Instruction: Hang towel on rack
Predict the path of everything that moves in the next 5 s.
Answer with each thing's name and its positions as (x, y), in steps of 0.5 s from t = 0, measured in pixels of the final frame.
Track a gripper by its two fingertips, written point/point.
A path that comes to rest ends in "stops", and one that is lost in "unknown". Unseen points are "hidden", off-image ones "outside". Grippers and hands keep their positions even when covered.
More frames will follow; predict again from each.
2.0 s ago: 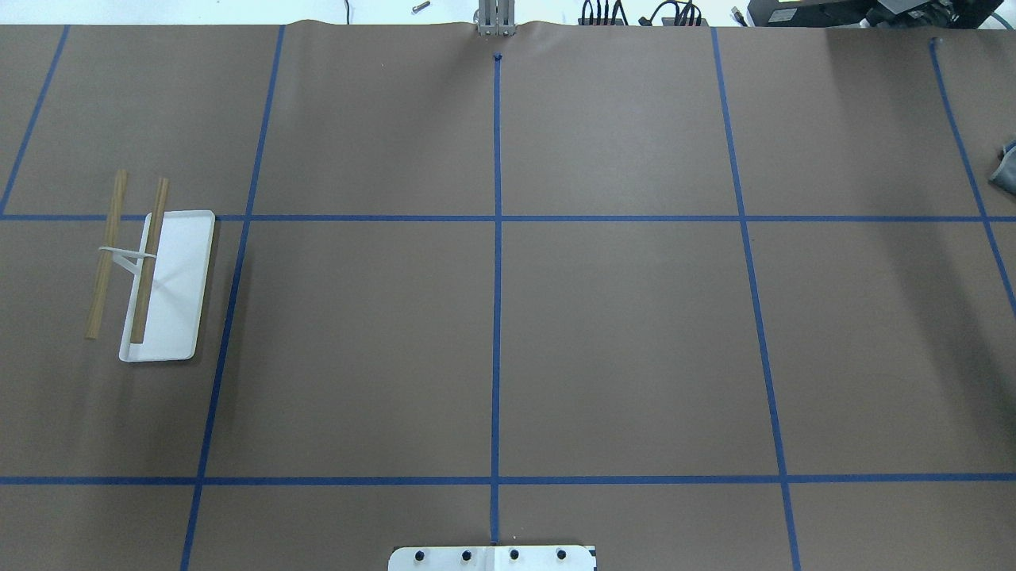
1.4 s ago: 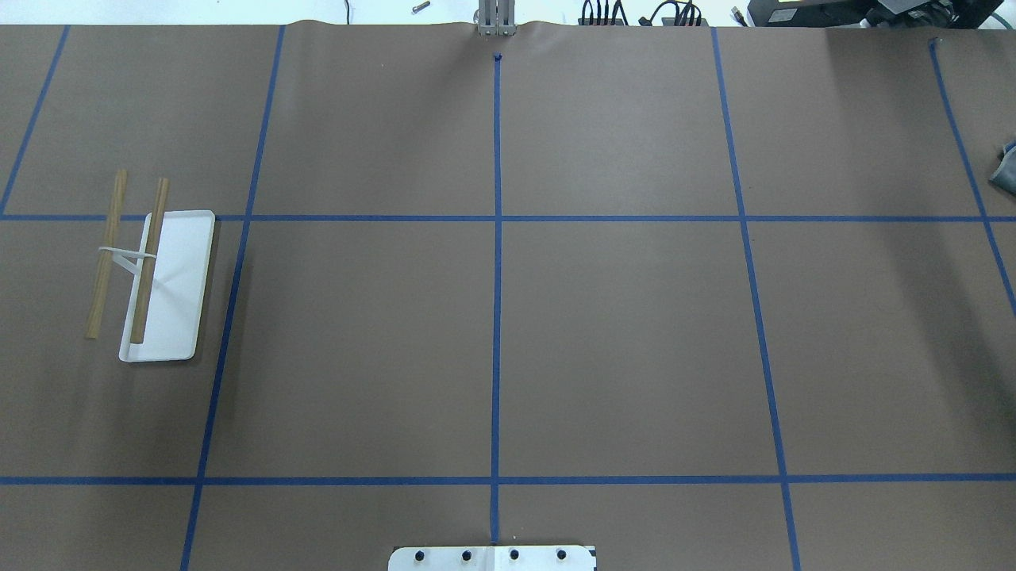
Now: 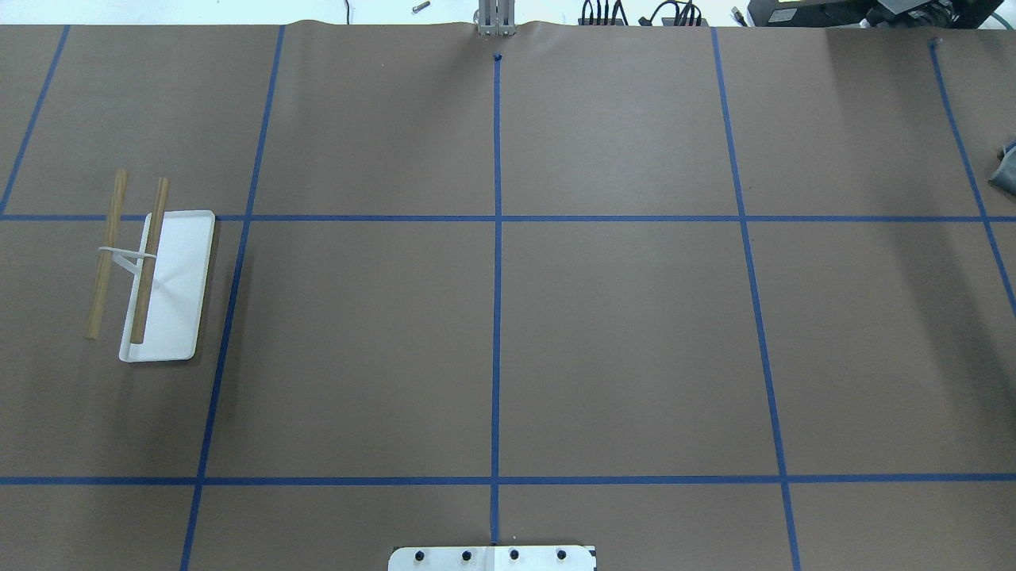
grey and blue towel: (1006, 168) (1006, 168) (1006, 168) (1006, 168) (1006, 168) (1005, 162) (1003, 154) (1000, 146) (988, 107) (902, 95) (786, 95)
robot's right gripper: outside outside outside outside outside outside outside outside outside (952, 44)/(953, 43) (811, 65)/(812, 65)

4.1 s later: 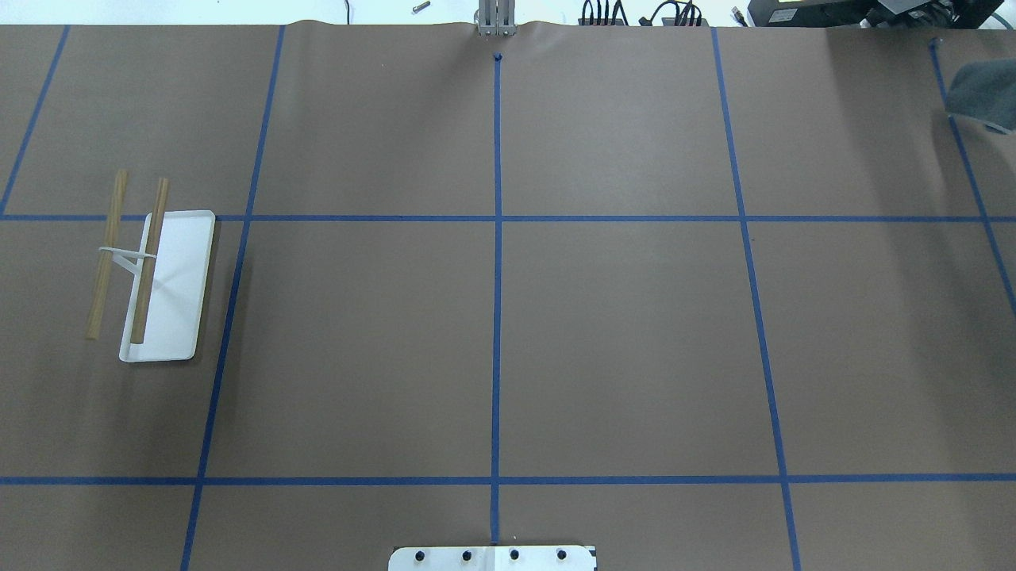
grey and blue towel: (984, 95) (868, 95) (763, 101) (683, 120) (603, 140) (553, 154) (543, 161) (533, 168) stops
robot's left gripper: outside outside outside/(39, 70) (200, 92)/(261, 66) (349, 118)/(403, 74) (414, 138)/(464, 93) (435, 143)/(483, 96) (453, 160)/(500, 112) (467, 173)/(513, 125) (480, 169)/(516, 130) (491, 161)/(510, 140)
robot's right gripper: outside (903, 47)/(904, 47) (784, 67)/(785, 67) (710, 74)/(712, 74) (622, 109)/(624, 109) (564, 135)/(566, 136) (551, 148)/(552, 149) stops

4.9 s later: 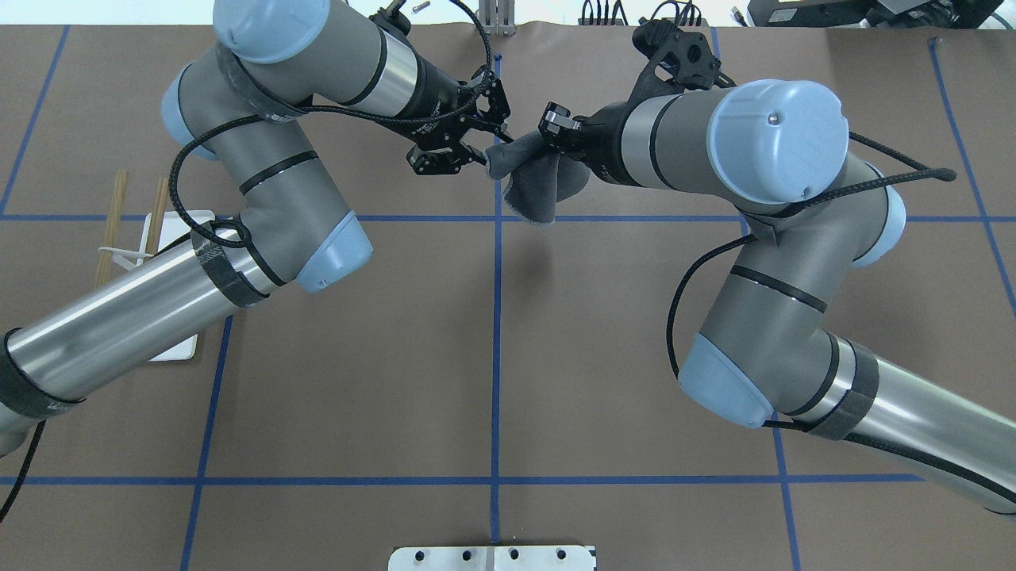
grey and blue towel: (537, 173) (531, 178) (525, 182) (449, 145) (295, 128) (202, 149) (141, 188) (120, 211) (114, 209) (112, 208) (127, 210)
robot's left gripper: (486, 164)/(513, 136) (501, 150)/(502, 149) (494, 132)/(495, 131) (433, 83)/(434, 83) (266, 57)/(267, 56) (144, 87)/(145, 87) (74, 144)/(75, 143) (14, 204)/(15, 204) outside (16, 207)/(29, 204) outside/(23, 193)
robot's right gripper: (552, 144)/(553, 145) (551, 144)/(552, 145) (550, 145)/(568, 155) (567, 152)/(625, 174) (628, 150)/(688, 164) (731, 138)/(790, 138) (886, 139)/(948, 119) (935, 160)/(995, 145) (965, 182)/outside (976, 188)/outside (992, 191)/outside

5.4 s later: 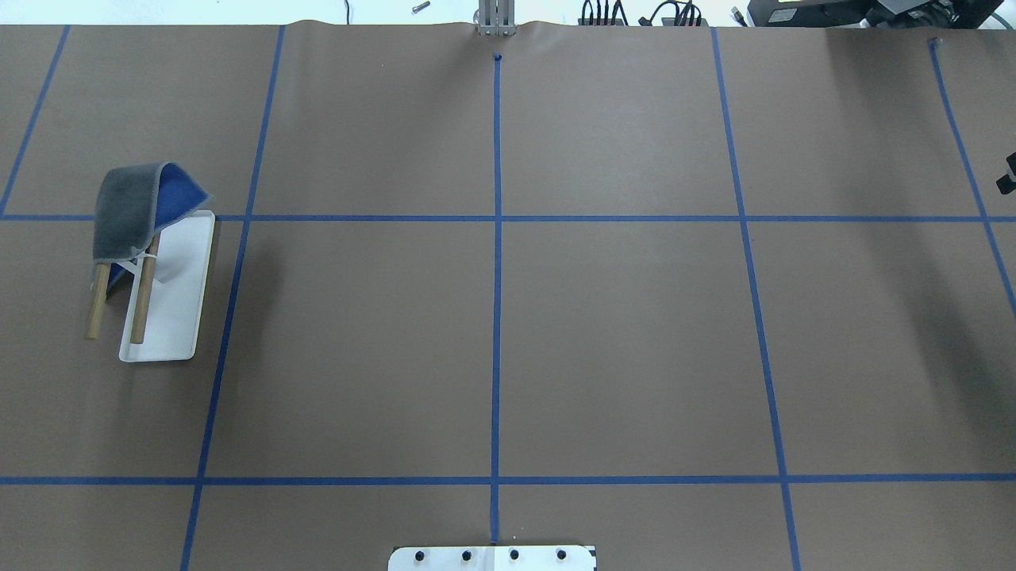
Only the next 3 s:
robot's right gripper: (1001, 190)/outside outside outside outside outside outside outside

